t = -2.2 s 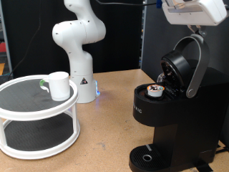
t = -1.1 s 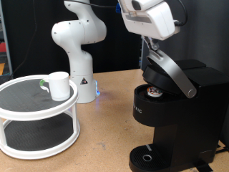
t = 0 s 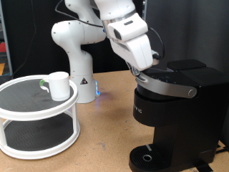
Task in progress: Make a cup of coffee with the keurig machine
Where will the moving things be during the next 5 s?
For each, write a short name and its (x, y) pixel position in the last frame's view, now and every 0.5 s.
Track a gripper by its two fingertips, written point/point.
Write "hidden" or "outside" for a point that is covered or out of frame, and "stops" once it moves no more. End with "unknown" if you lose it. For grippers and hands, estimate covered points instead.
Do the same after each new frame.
gripper: (142, 62)/(142, 62) (135, 76)/(135, 76) (132, 86)/(132, 86) (132, 87)/(132, 87) (132, 87)/(132, 87) (128, 83)/(128, 83) (127, 70)/(127, 70) (129, 75)/(129, 74) (126, 65)/(126, 65) (115, 56)/(115, 56) (100, 49)/(100, 49)

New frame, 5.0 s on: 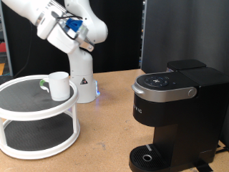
gripper: (100, 49)/(100, 49) (88, 47)/(88, 46) (79, 40)/(79, 40) (60, 33)/(60, 33) (52, 34)/(52, 33) (40, 35)/(40, 35) (36, 35)/(36, 35) (36, 49)/(36, 49) (40, 62)/(40, 62) (43, 73)/(44, 69) (42, 79)/(45, 71)

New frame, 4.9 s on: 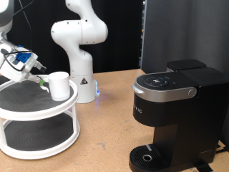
white mug with green-taped handle: (58, 86) (58, 86) (58, 86) (58, 86) (59, 85) (58, 82) (58, 72) (62, 66) (78, 77) (91, 86) (97, 93)
gripper: (42, 78)/(45, 71) (41, 81)/(45, 72) (40, 83)/(46, 74) (46, 86)/(50, 77) (48, 85)/(51, 78) (49, 82)/(49, 81) (47, 79)/(48, 78) (47, 63)/(48, 62) (52, 65)/(52, 64) (70, 77)/(70, 76) (88, 82)/(88, 81)

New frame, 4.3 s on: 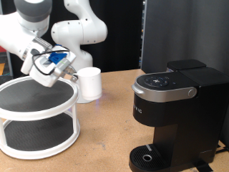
white mug with green-taped handle: (88, 83) (94, 90) (100, 97) (106, 104) (108, 111) (111, 119) (113, 126) (120, 130) (127, 134) (137, 137) (145, 139)
gripper: (61, 72)/(62, 71) (82, 81)/(82, 80) (92, 83)/(93, 82) (93, 89)/(94, 88) (96, 102)/(97, 101) (99, 110)/(100, 109) (101, 115)/(102, 114) (105, 121)/(106, 120) (111, 124)/(111, 123) (119, 129)/(119, 127) (128, 130)/(129, 129)

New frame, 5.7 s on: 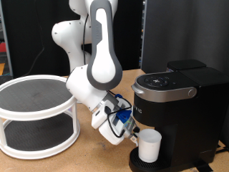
gripper: (136, 134)/(136, 132) (136, 137)/(138, 132) (131, 134)/(134, 121) (118, 122)/(122, 108) (116, 116)/(119, 102) (115, 98)/(118, 85) (120, 74)/(123, 63) (119, 49)/(123, 40) (122, 53)/(123, 45) (128, 53)/(124, 48) (133, 48)/(123, 45)

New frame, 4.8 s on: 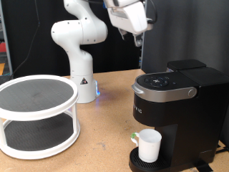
gripper: (128, 52)/(120, 48) (140, 47)/(129, 40) (149, 48)/(140, 43) (168, 48)/(159, 42) (170, 41)/(160, 35) (179, 33)/(167, 28) (178, 48)/(166, 41) (173, 66)/(160, 58) (165, 77)/(158, 72) (163, 78)/(162, 78) (162, 78)/(162, 78)

